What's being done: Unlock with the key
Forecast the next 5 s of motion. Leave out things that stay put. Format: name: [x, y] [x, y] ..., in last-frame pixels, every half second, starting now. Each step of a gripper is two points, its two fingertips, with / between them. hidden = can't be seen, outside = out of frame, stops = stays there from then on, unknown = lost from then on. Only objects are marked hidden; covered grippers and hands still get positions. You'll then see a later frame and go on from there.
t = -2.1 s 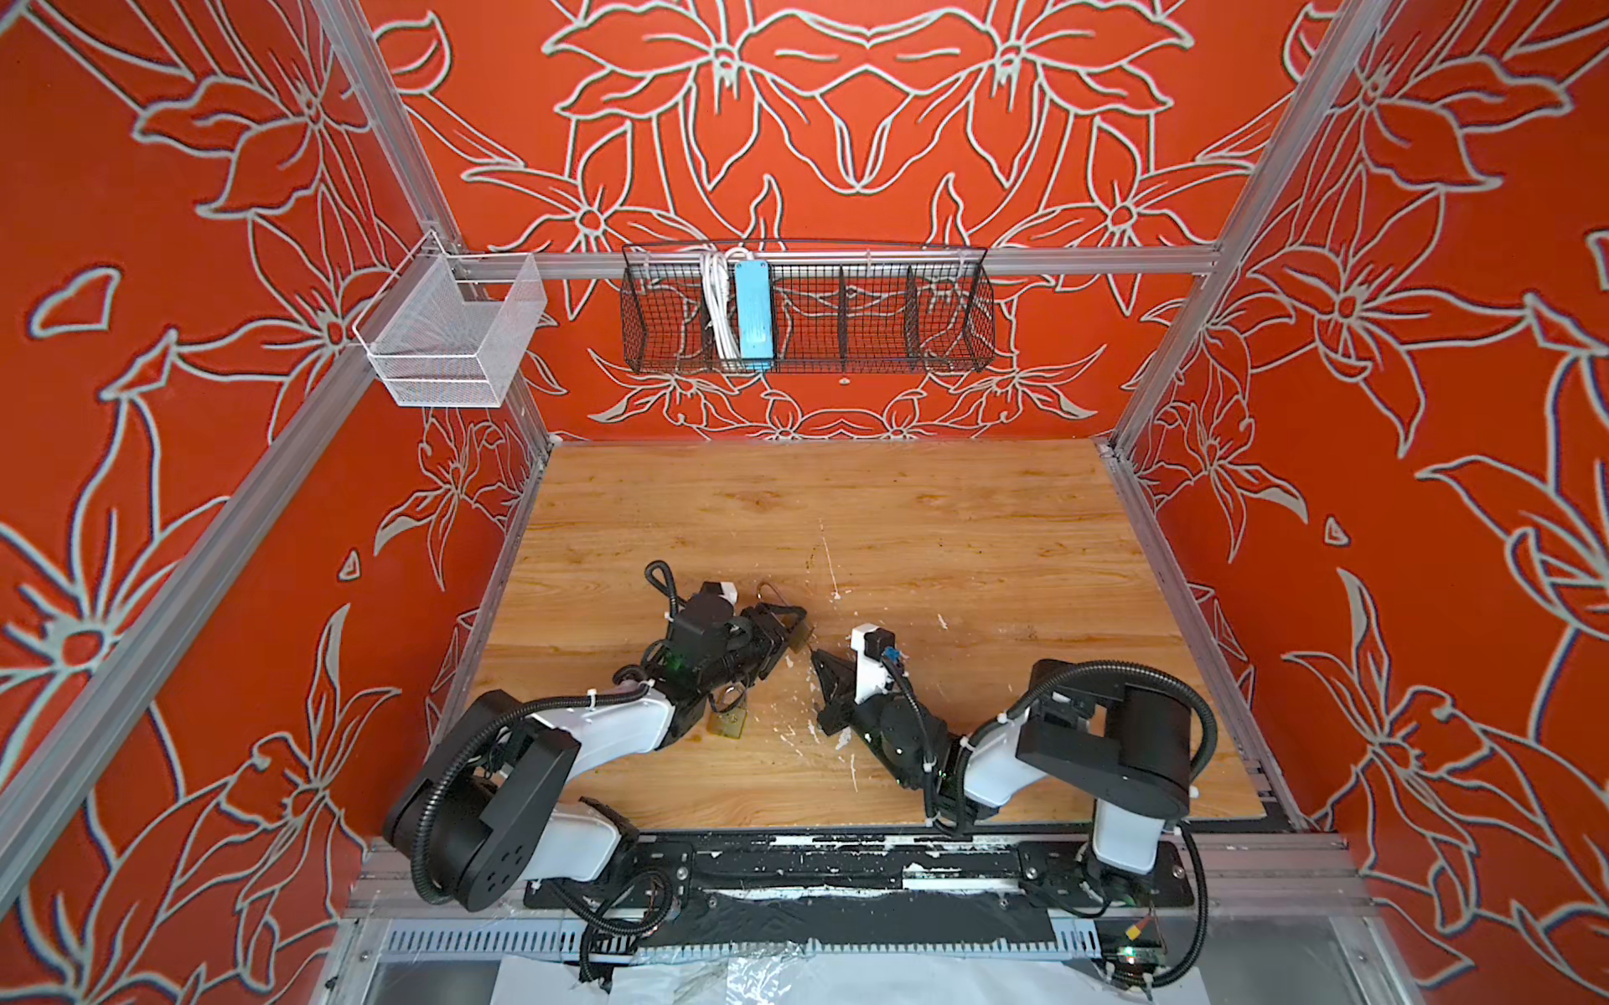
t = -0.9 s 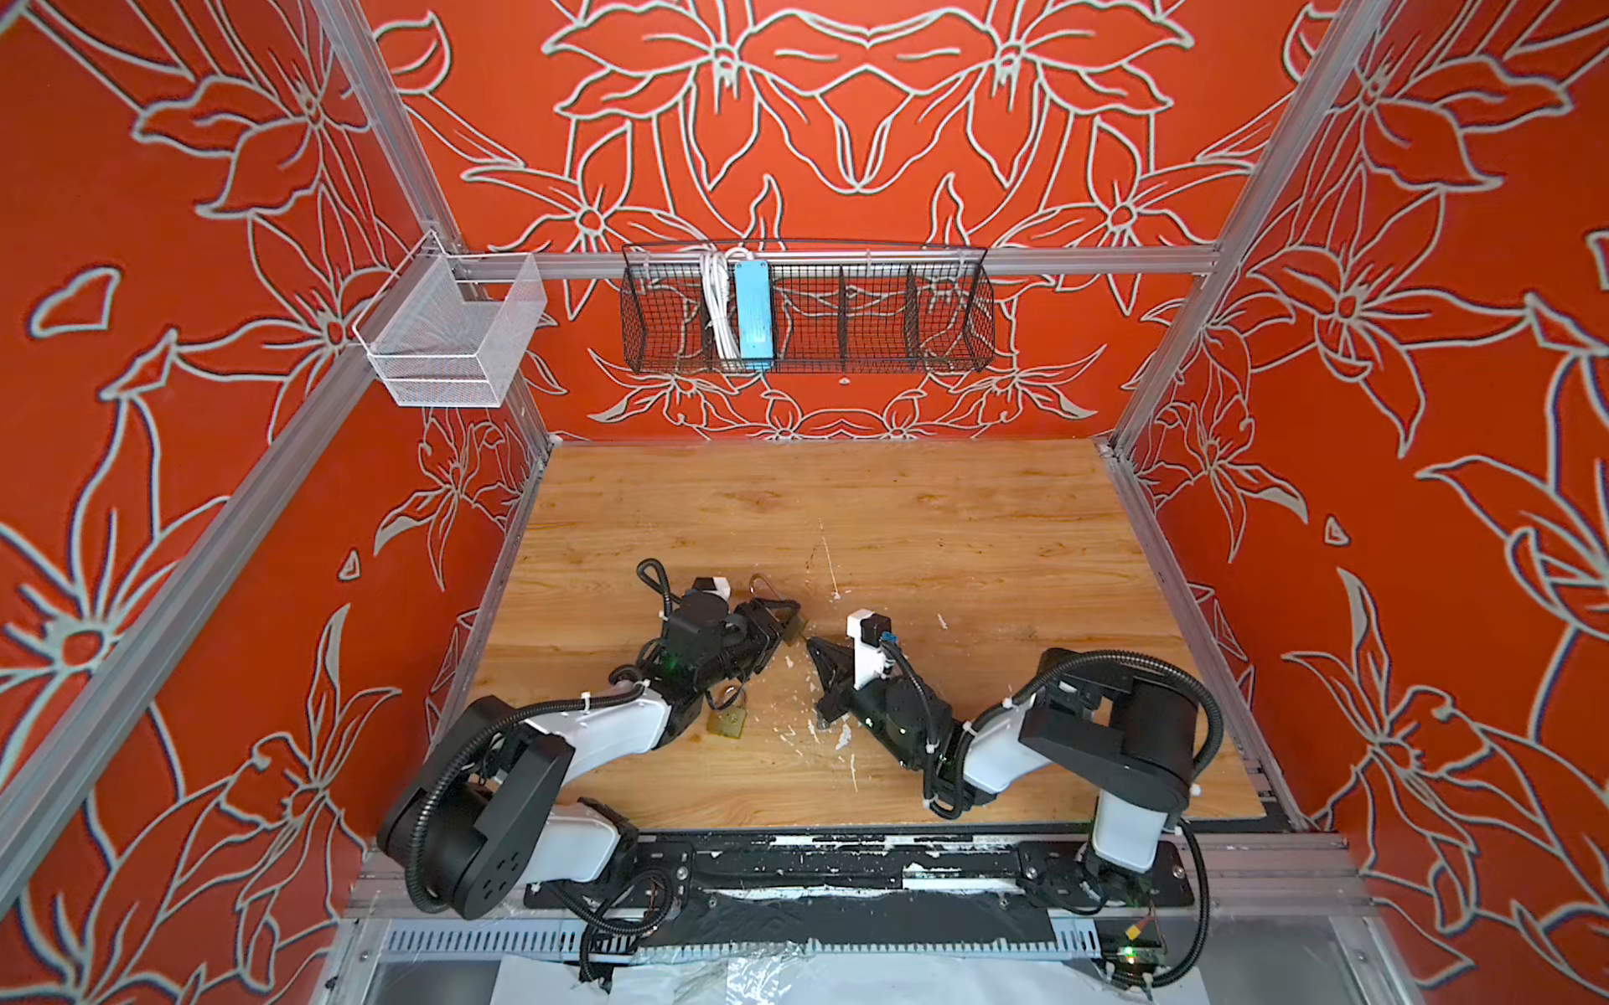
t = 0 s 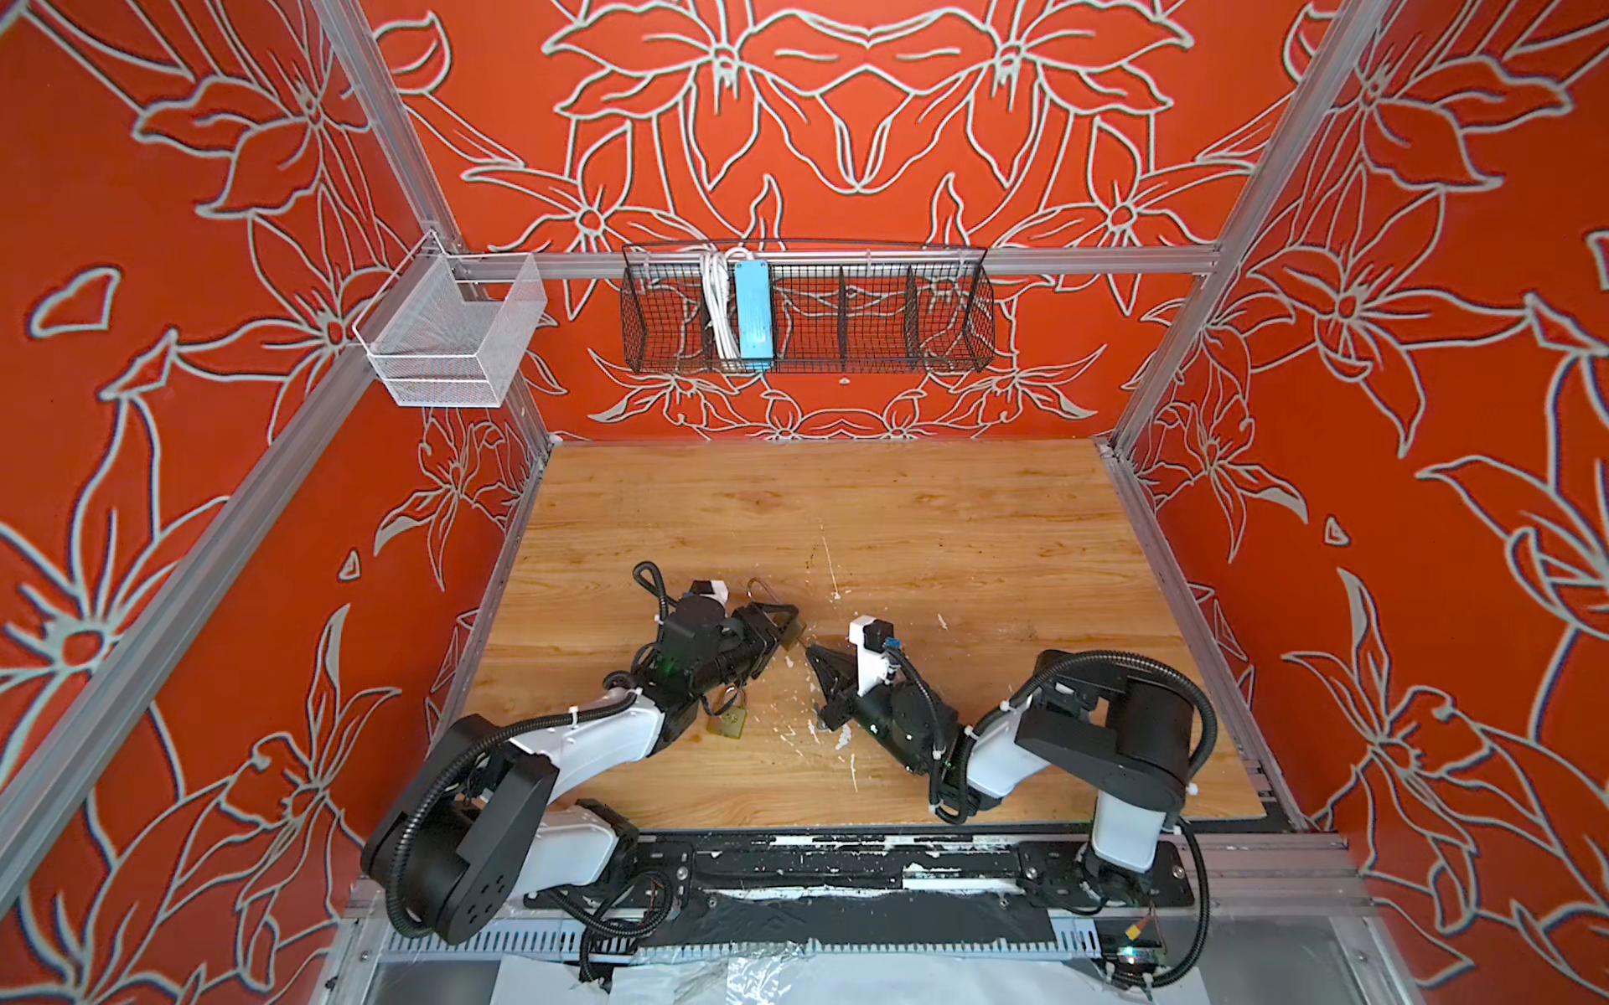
small silver key: [800, 641] [814, 678] [837, 667] [858, 656] [863, 658] [863, 658] [857, 657] [850, 656] stops
robot's right gripper: [808, 651]/[810, 650] [825, 684]/[827, 683] [844, 668]/[846, 667] [867, 661]/[869, 660] [877, 666]/[879, 665] [871, 665]/[872, 664] [873, 659]/[875, 658] [864, 663]/[866, 662] [850, 656]/[852, 655] stops

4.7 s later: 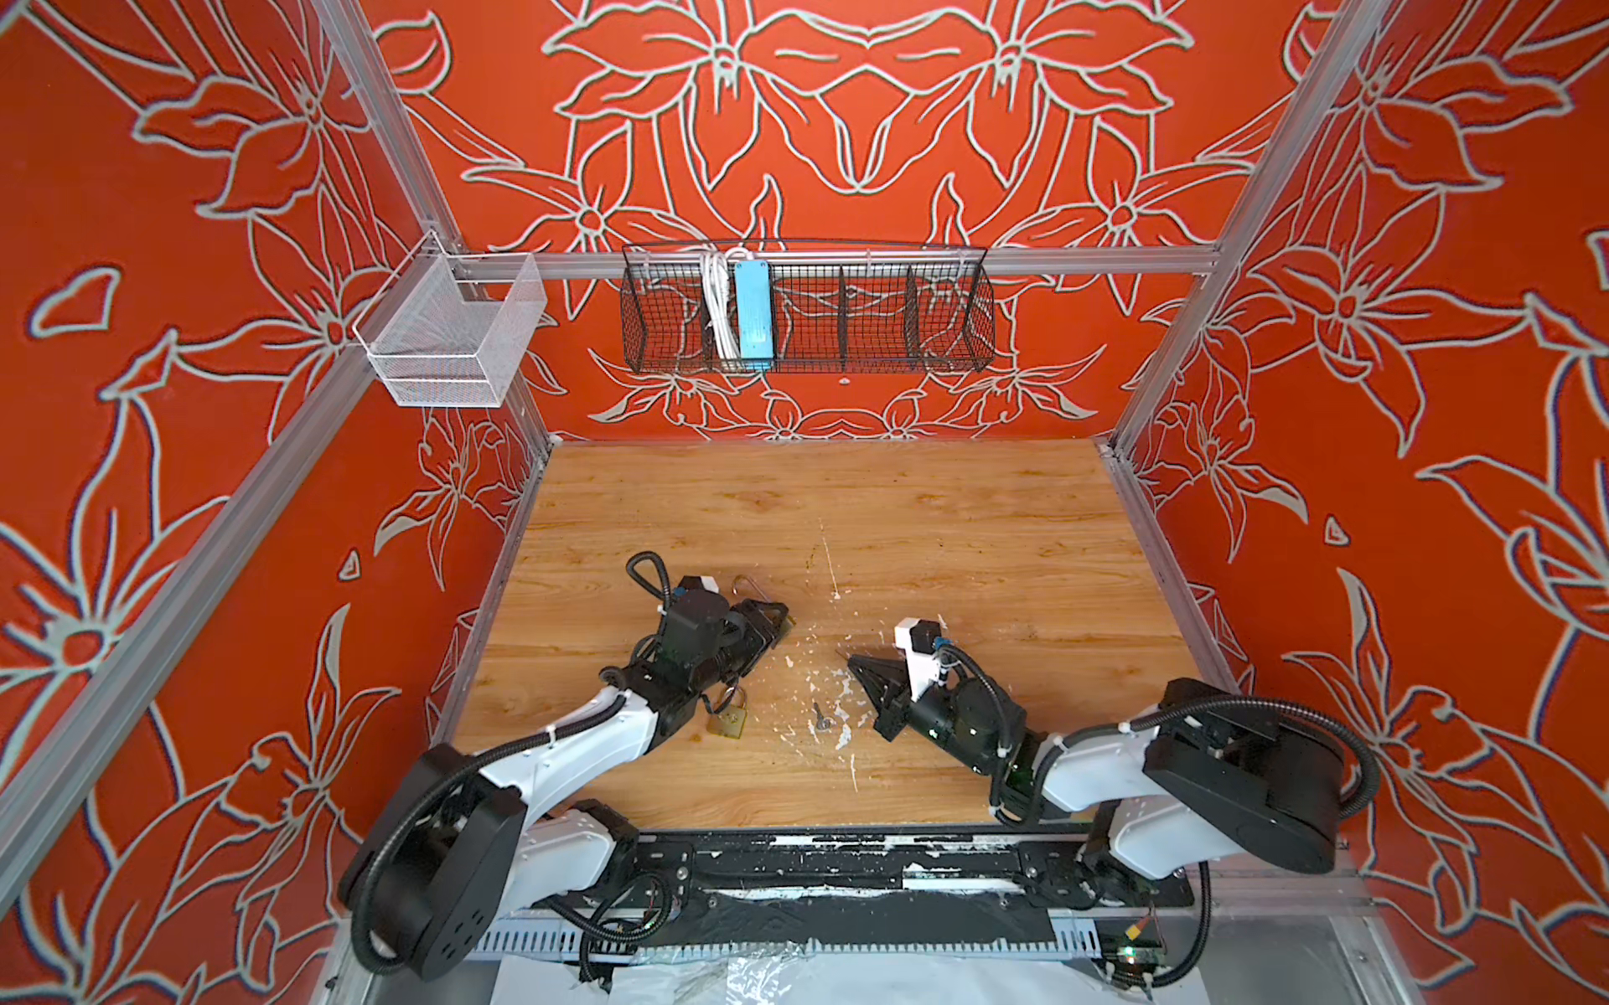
small silver key: [840, 656] [837, 658] [809, 658] [792, 656] [788, 651] [785, 651] stops
robot's right gripper: [850, 662]/[851, 661] [848, 663]/[850, 662] [816, 665]/[818, 663] [802, 658]/[804, 657] [796, 652]/[798, 650] [790, 655]/[792, 653] stops

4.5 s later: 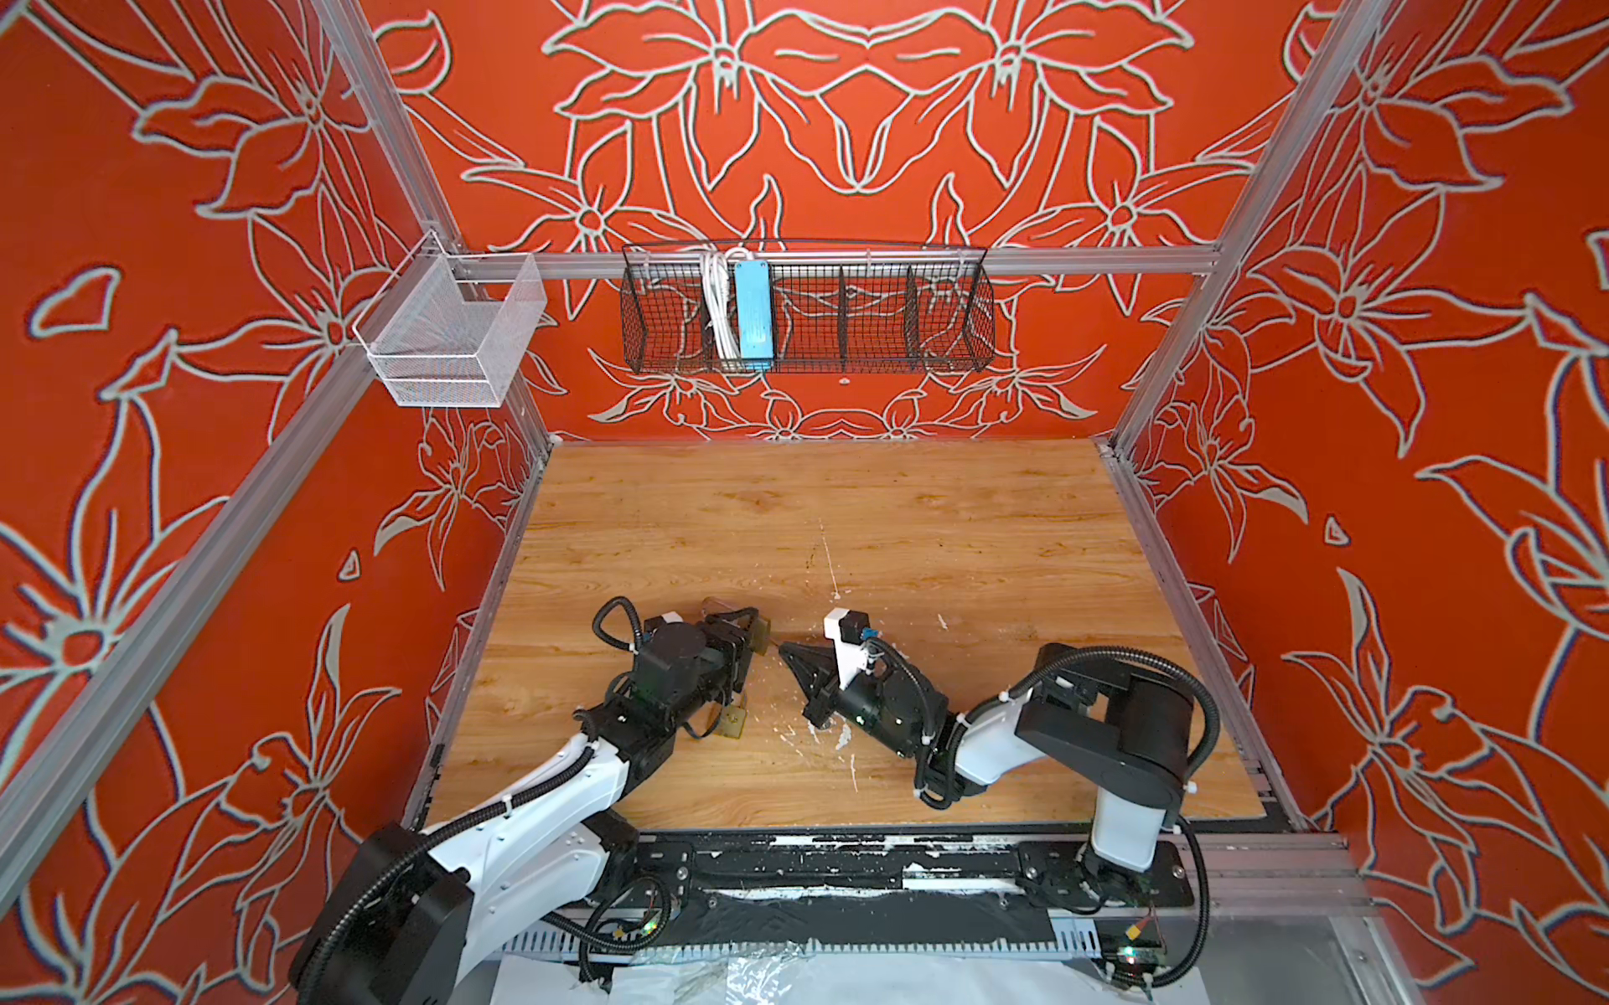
long-shackle brass padlock: [739, 626] [739, 625] [739, 624] [742, 610] [750, 584] [763, 574] [774, 575] [775, 575] [776, 573] [779, 569] [799, 560]
small silver key: [774, 646] [774, 645] [774, 644] [776, 634] [781, 616] [789, 613] [795, 616] [795, 616] [795, 613] [796, 609] [815, 602]
robot's left gripper: [753, 644]/[757, 613] [752, 646]/[755, 615] [752, 645]/[756, 614] [753, 633]/[758, 605] [766, 601]/[775, 575] [768, 594]/[786, 573] [776, 599]/[798, 583] [777, 597]/[800, 585] [774, 594]/[798, 582] [779, 586]/[805, 576] [805, 571]/[831, 564]
robot's right gripper: [779, 651]/[781, 650] [779, 653]/[780, 651] [780, 650]/[782, 648] [781, 639]/[782, 638] [788, 616]/[790, 614] [792, 615]/[793, 614] [801, 621]/[803, 620] [804, 620]/[805, 619] [799, 616]/[801, 615] [802, 610]/[803, 609] [822, 600]/[824, 599]

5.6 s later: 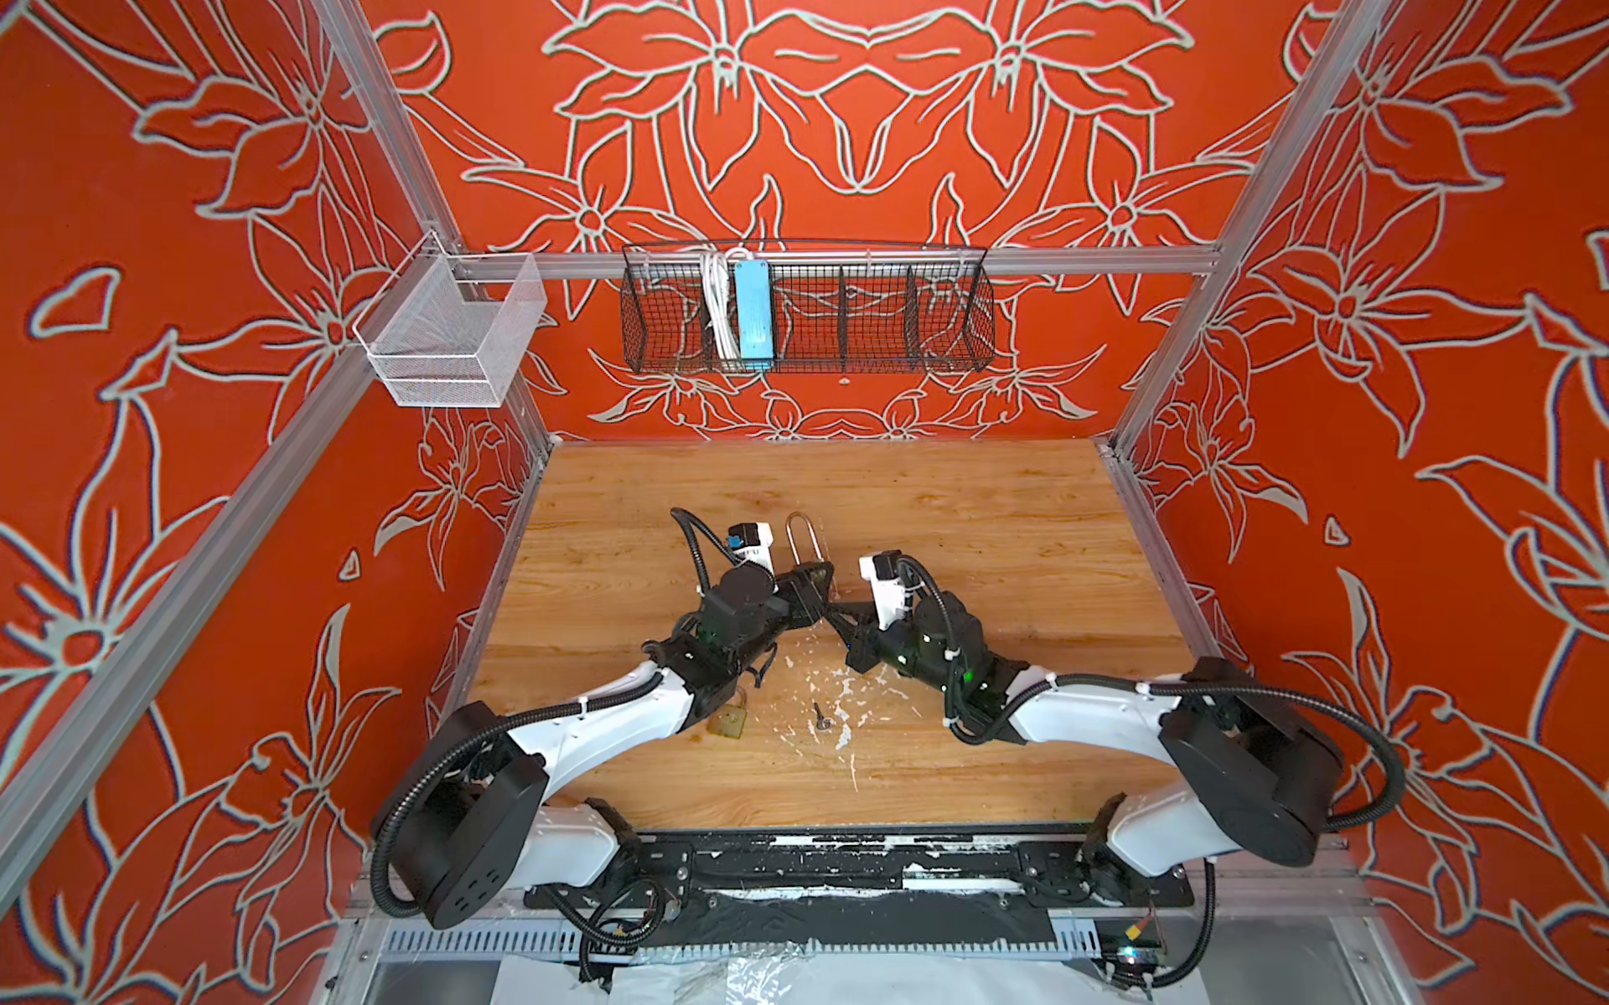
long-shackle brass padlock: [809, 565] [817, 565] [830, 565] [837, 567] [862, 574] [862, 598] [852, 606] [850, 608] [851, 594] [856, 592] [847, 610]
small silver key: [822, 606] [830, 606] [840, 606] [849, 608] [870, 619] [872, 643] [867, 648] [867, 651] [865, 639] [863, 634] [856, 652]
robot's left gripper: [805, 578]/[833, 572] [813, 578]/[842, 572] [831, 574]/[860, 569] [830, 581]/[858, 576] [859, 590]/[885, 591] [856, 610]/[881, 610] [847, 615]/[873, 612] [844, 619]/[870, 616] [846, 608]/[872, 604] [851, 600]/[879, 597] [843, 620]/[871, 616]
robot's right gripper: [825, 604]/[827, 604] [832, 605]/[834, 604] [851, 600]/[853, 599] [850, 608]/[852, 607] [878, 620]/[880, 620] [880, 643]/[882, 642] [878, 648]/[880, 647] [877, 652]/[878, 651] [871, 637]/[873, 636] [875, 631]/[877, 630] [872, 653]/[873, 653]

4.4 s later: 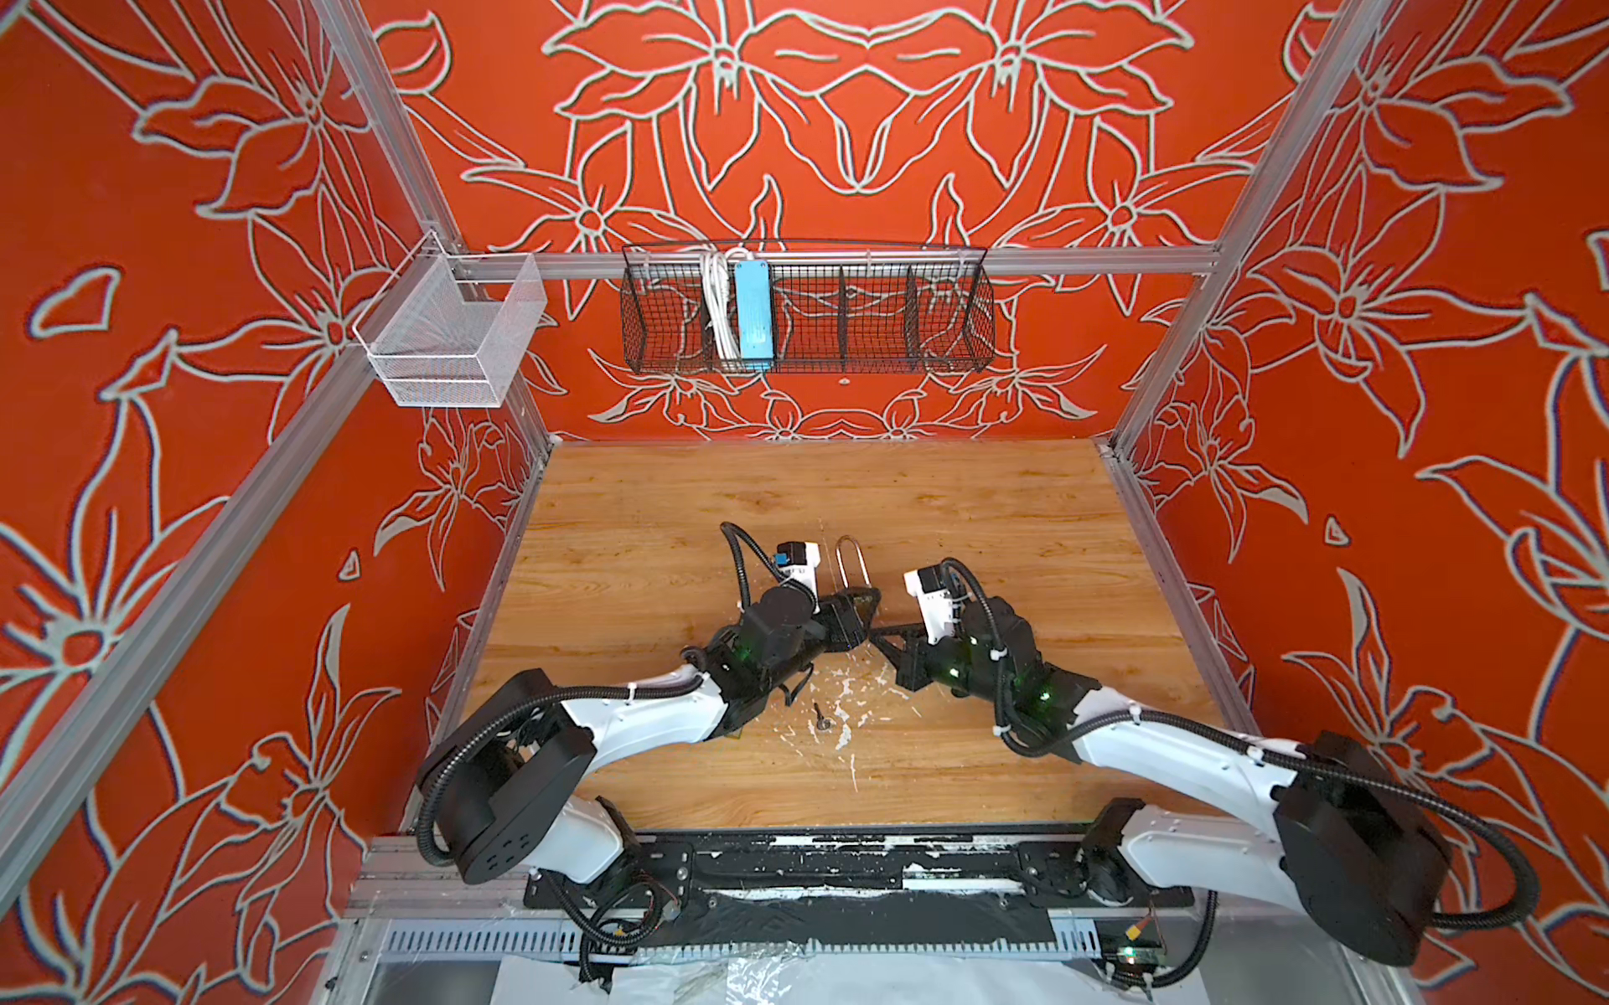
long-shackle brass padlock: [857, 588] [849, 606] [840, 624] [827, 628] [821, 632] [808, 626] [793, 618] hidden [782, 663] hidden hidden
small silver key: [865, 631] [858, 649] [850, 667] [841, 671] [836, 675] [827, 667] [817, 656] [822, 664] hidden hidden hidden
robot's left gripper: [850, 600]/[877, 597] [848, 612]/[877, 608] [829, 633]/[858, 629] [817, 636]/[844, 630] [815, 637]/[841, 631] [797, 642]/[824, 635] [790, 622]/[817, 612] [752, 630]/[781, 617] [696, 625]/[724, 605] [688, 636]/[731, 600] [671, 637]/[716, 596]
robot's right gripper: [872, 630]/[874, 630] [876, 645]/[878, 644] [856, 673]/[858, 672] [847, 675]/[848, 675] [844, 680]/[846, 679] [824, 683]/[826, 682] [818, 657]/[819, 657] [826, 666]/[834, 663] [799, 685]/[820, 676] [756, 664]/[786, 654] [756, 655]/[782, 648]

